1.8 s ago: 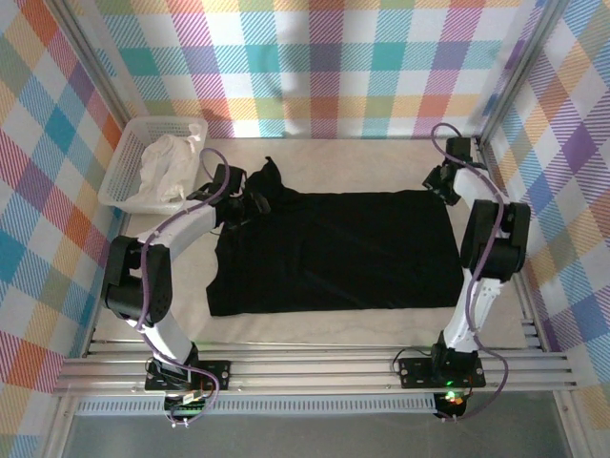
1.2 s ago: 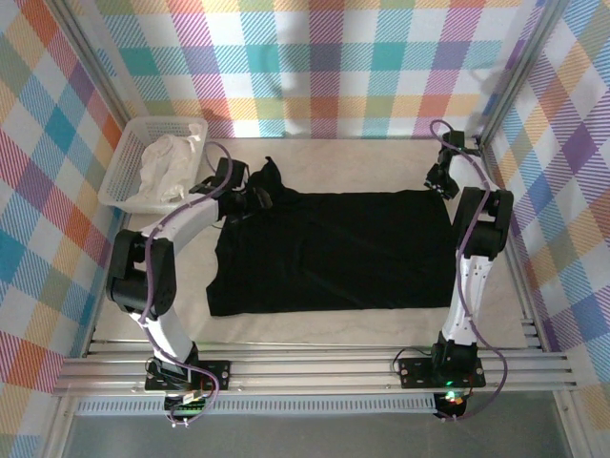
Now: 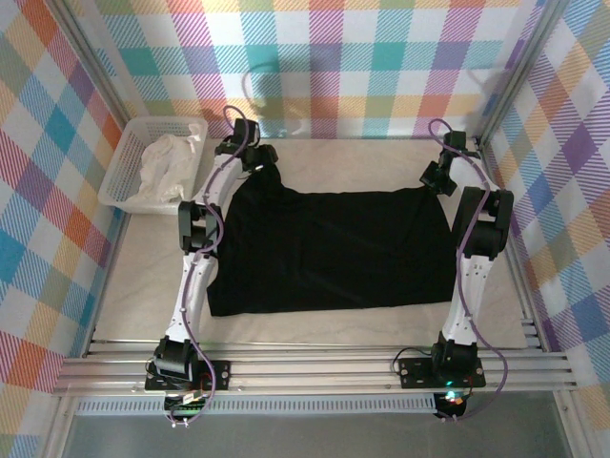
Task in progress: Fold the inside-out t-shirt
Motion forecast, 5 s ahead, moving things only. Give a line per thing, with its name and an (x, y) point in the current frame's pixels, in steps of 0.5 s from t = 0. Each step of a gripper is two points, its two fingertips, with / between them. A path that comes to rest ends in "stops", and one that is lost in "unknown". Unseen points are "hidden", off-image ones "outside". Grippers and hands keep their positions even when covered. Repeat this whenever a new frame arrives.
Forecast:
black t-shirt: (331, 246) (331, 246) (331, 246) (330, 246) (330, 245) (333, 250) (334, 262) stops
robot's left gripper: (261, 162)/(273, 157) (266, 156)/(272, 153) (267, 153)/(267, 153) (260, 138)/(260, 138) (237, 148)/(237, 148) (224, 170)/(225, 170) (227, 208)/(227, 207) (227, 229)/(227, 229) (231, 247)/(231, 247) (233, 244)/(233, 243) (233, 243)/(234, 243)
robot's right gripper: (430, 186)/(430, 186) (429, 185)/(429, 186) (429, 185)/(429, 186) (431, 185)/(431, 185) (434, 182)/(435, 182) (444, 185)/(444, 185) (450, 213)/(451, 213) (453, 229)/(454, 230) (419, 219)/(438, 222) (279, 270)/(300, 246) (246, 269)/(267, 241)

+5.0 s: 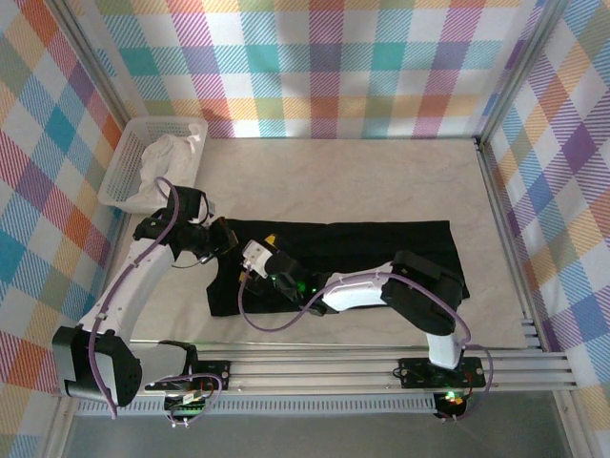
black t-shirt: (335, 265) (335, 265) (335, 265) (335, 266) (335, 267) (335, 267) (335, 267) (335, 267) (337, 267) (325, 262) (282, 253)
robot's left gripper: (233, 243)/(234, 243) (233, 244)/(233, 244) (233, 250)/(234, 249) (234, 271)/(234, 271) (213, 273)/(230, 260) (212, 251)/(236, 236) (216, 257)/(246, 245) (231, 262)/(256, 255) (250, 261)/(255, 260) (242, 251)/(242, 251) (185, 221)/(186, 221)
robot's right gripper: (246, 269)/(267, 241) (248, 259)/(270, 236) (267, 257)/(277, 245) (276, 281)/(277, 279) (282, 302)/(287, 286) (281, 272)/(289, 266) (276, 273)/(288, 264) (276, 270)/(289, 261) (278, 270)/(291, 261) (292, 252)/(308, 243) (320, 241)/(338, 234)

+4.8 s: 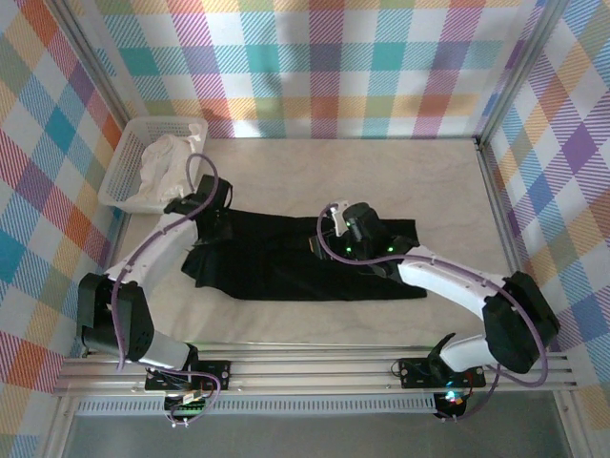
black t-shirt: (305, 257) (244, 247) (239, 245) (256, 247) (262, 249) (269, 250) stops
robot's left gripper: (213, 233)/(213, 233) (140, 206)/(140, 206) (198, 203)/(198, 203) (232, 212)/(232, 212) (276, 221)/(276, 221) (307, 230)/(328, 233) (274, 274)/(295, 274) (300, 271)/(300, 271) (326, 270)/(338, 271) (290, 245)/(307, 244) (242, 258)/(259, 251)
robot's right gripper: (313, 240)/(330, 232) (331, 241)/(348, 234) (342, 239)/(361, 233) (335, 248)/(350, 245) (352, 247)/(368, 246) (360, 249)/(377, 249) (317, 234)/(333, 236) (311, 215)/(312, 215) (312, 209)/(320, 211) (323, 229)/(338, 230) (285, 258)/(287, 257)

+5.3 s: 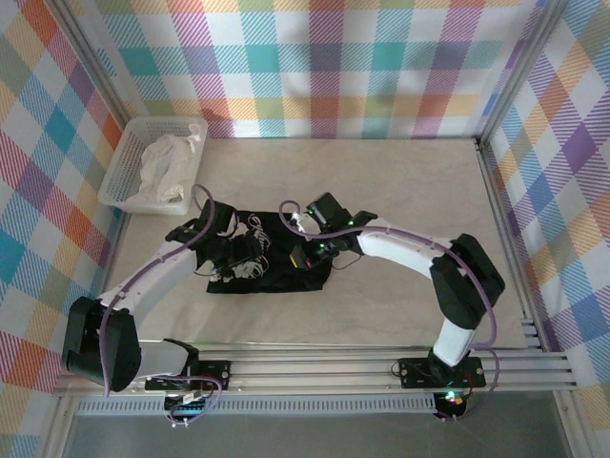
black t-shirt: (273, 251) (274, 254) (274, 254) (274, 255) (274, 260) (274, 261) (274, 261) (274, 261) (279, 260) (301, 256) (305, 255)
robot's left gripper: (240, 259)/(257, 252) (238, 263)/(256, 257) (276, 275)/(291, 274) (279, 288)/(283, 288) (280, 298)/(286, 299) (279, 276)/(291, 277) (292, 282)/(303, 281) (251, 247)/(267, 241) (227, 243)/(241, 234) (276, 293)/(293, 290) (272, 244)/(285, 240)
robot's right gripper: (294, 262)/(294, 261) (311, 279)/(318, 277) (318, 264)/(331, 261) (320, 272)/(324, 272) (326, 274)/(327, 274) (336, 290)/(340, 289) (314, 282)/(319, 282) (318, 280)/(325, 279) (306, 293)/(314, 292) (333, 227)/(343, 228) (315, 244)/(326, 243)

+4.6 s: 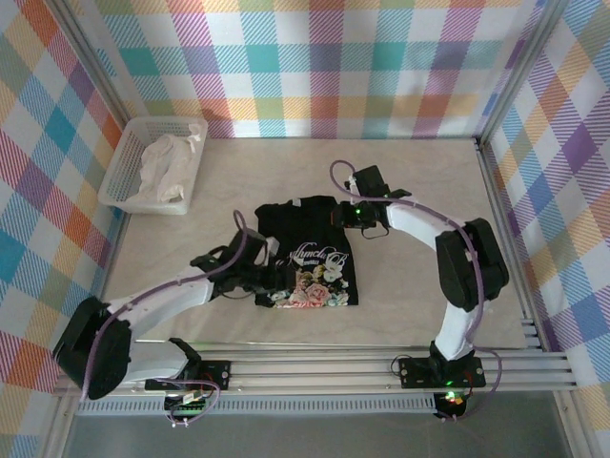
black t-shirt: (305, 255) (305, 255) (305, 256) (300, 256) (294, 257) (288, 260) (287, 260) (288, 260) stops
robot's left gripper: (276, 282)/(293, 280) (274, 243)/(286, 239) (272, 236)/(272, 236) (245, 242)/(254, 240) (252, 266)/(259, 263) (244, 263)/(245, 262) (226, 262)/(240, 257) (248, 239)/(258, 234) (231, 229)/(245, 222) (236, 225)/(254, 215) (242, 224)/(252, 217)
robot's right gripper: (335, 220)/(345, 220) (316, 247)/(326, 246) (323, 258)/(334, 258) (325, 261)/(336, 261) (320, 264)/(331, 264) (324, 270)/(335, 269) (315, 254)/(326, 252) (292, 228)/(299, 228) (309, 226)/(320, 226) (312, 205)/(330, 207) (302, 213)/(315, 215)

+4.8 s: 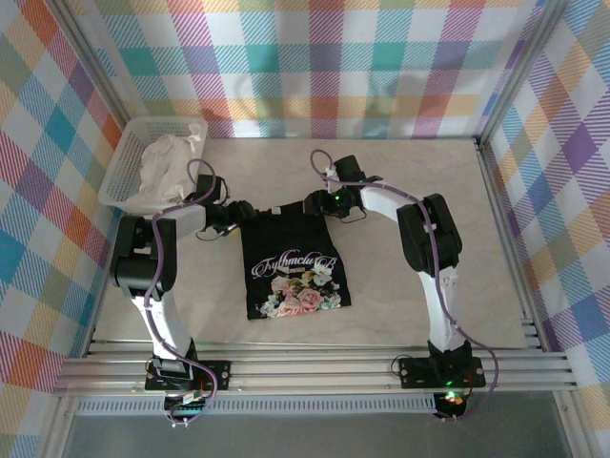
black t-shirt: (292, 262) (292, 261) (294, 258) (301, 223) (308, 195) (314, 198) (320, 200) (323, 203) (323, 251) (324, 264) (324, 264)
robot's left gripper: (240, 225)/(253, 216) (247, 222)/(251, 218) (256, 214)/(256, 213) (253, 172)/(254, 171) (263, 165)/(264, 165) (286, 134)/(287, 133) (273, 171)/(285, 165) (286, 218)/(297, 215) (288, 286)/(300, 287) (269, 228)/(288, 223) (279, 231)/(298, 227)
robot's right gripper: (306, 210)/(321, 212) (302, 216)/(310, 217) (308, 209)/(310, 209) (317, 171)/(318, 171) (327, 161)/(329, 162) (347, 163)/(349, 163) (359, 172)/(364, 174) (359, 176)/(365, 177) (354, 214)/(357, 214) (351, 222)/(355, 222) (351, 220)/(354, 220)

